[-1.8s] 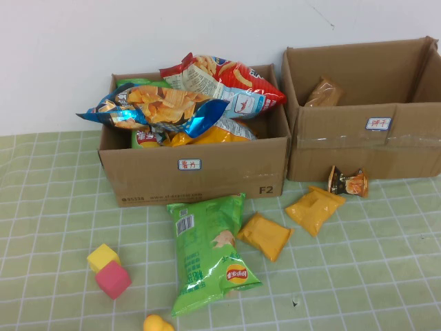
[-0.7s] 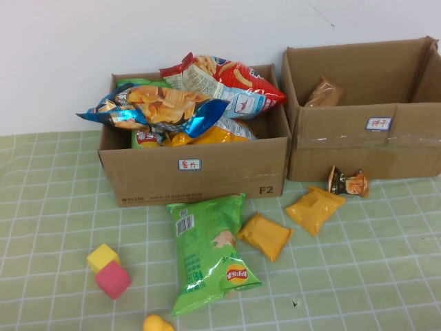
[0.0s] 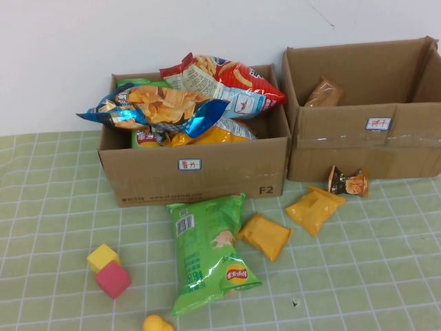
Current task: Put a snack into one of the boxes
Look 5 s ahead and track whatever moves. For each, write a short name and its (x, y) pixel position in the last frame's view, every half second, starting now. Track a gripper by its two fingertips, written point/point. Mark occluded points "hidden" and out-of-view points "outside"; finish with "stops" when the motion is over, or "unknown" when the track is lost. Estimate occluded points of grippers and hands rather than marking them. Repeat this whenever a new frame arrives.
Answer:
right gripper: outside outside outside outside (399, 190)/(392, 233) (358, 189)/(363, 217) (340, 182)/(348, 205) (339, 182)/(341, 201) (340, 182)/(340, 199) (340, 178)/(342, 197) (339, 178)/(342, 195)

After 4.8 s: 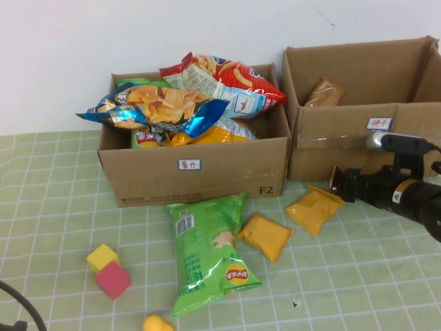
small black and orange snack packet: (349, 181) (350, 182) (353, 159) (359, 100) (366, 40) (362, 29) hidden hidden hidden hidden hidden
right gripper: (340, 177)/(344, 197) (337, 180)/(339, 193) (340, 158)/(339, 167) (350, 99)/(348, 110) (360, 40)/(357, 52) (346, 35)/(347, 50) (320, 51)/(333, 72) (322, 73)/(337, 101) (420, 132)/(399, 167) (416, 216)/(398, 245) (321, 200)/(321, 224)

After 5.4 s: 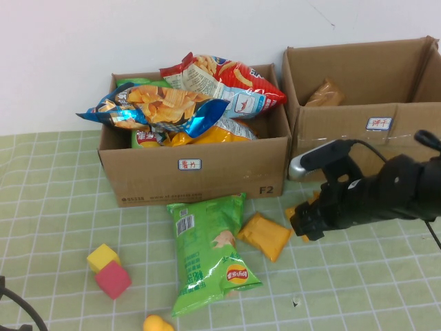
small orange snack packet: (315, 216) (307, 208) (302, 207) (302, 207) (300, 212) (294, 231) (322, 220) (318, 238) (317, 242) (318, 242) (324, 207)
small orange snack packet: (265, 236) (265, 236) (265, 236) (265, 236) (265, 236) (259, 247) stops
right gripper: (292, 217)/(308, 237) (300, 220)/(298, 242) (302, 201)/(296, 221) (280, 181)/(291, 196) (278, 201)/(291, 215) (271, 217)/(290, 226) (294, 203)/(311, 209) (325, 137)/(350, 147) (310, 192)/(337, 207) (288, 224)/(313, 237) (290, 199)/(315, 207)

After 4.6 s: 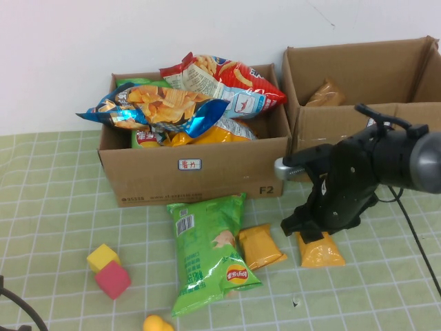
small orange snack packet: (318, 242) (325, 198) (333, 154) (338, 128) hidden hidden hidden hidden hidden hidden hidden
left gripper: outside outside outside outside outside outside outside outside outside (120, 212)/(131, 242) (196, 222)/(231, 234)
right gripper: (284, 228)/(308, 241) (291, 192)/(316, 199) (298, 156)/(324, 157) (306, 122)/(332, 123) (315, 94)/(338, 100) (323, 65)/(344, 77) outside outside outside outside outside

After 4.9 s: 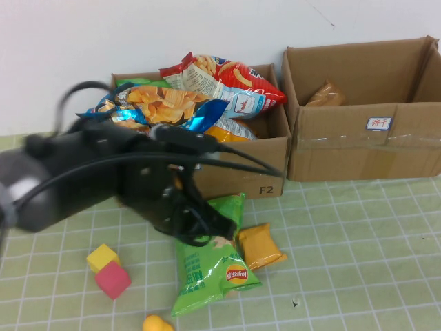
green Lay's chip bag: (210, 251) (208, 250) (207, 249) (205, 195) (204, 107) (203, 19) (176, 38) (170, 43) (165, 47) stops
left gripper: (196, 221)/(232, 233) (195, 227)/(224, 238) (193, 234)/(215, 243) (193, 188)/(212, 197) (195, 106)/(212, 116) (196, 24)/(212, 34) (172, 34)/(192, 46) (163, 24)/(192, 33) (155, 13)/(192, 20) outside outside

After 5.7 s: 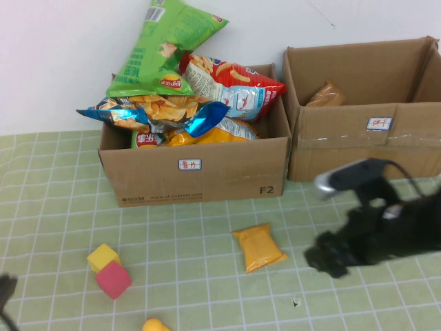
small orange snack packet: (259, 247) (259, 247) (259, 248) (267, 196) (303, 91) (340, 77) (330, 115) stops
right gripper: (307, 255)/(335, 274) (249, 242)/(269, 255) (242, 247)/(262, 258) (253, 199)/(268, 214) (293, 96)/(295, 117) (325, 61)/(329, 80) (323, 81)/(336, 99) outside outside outside outside

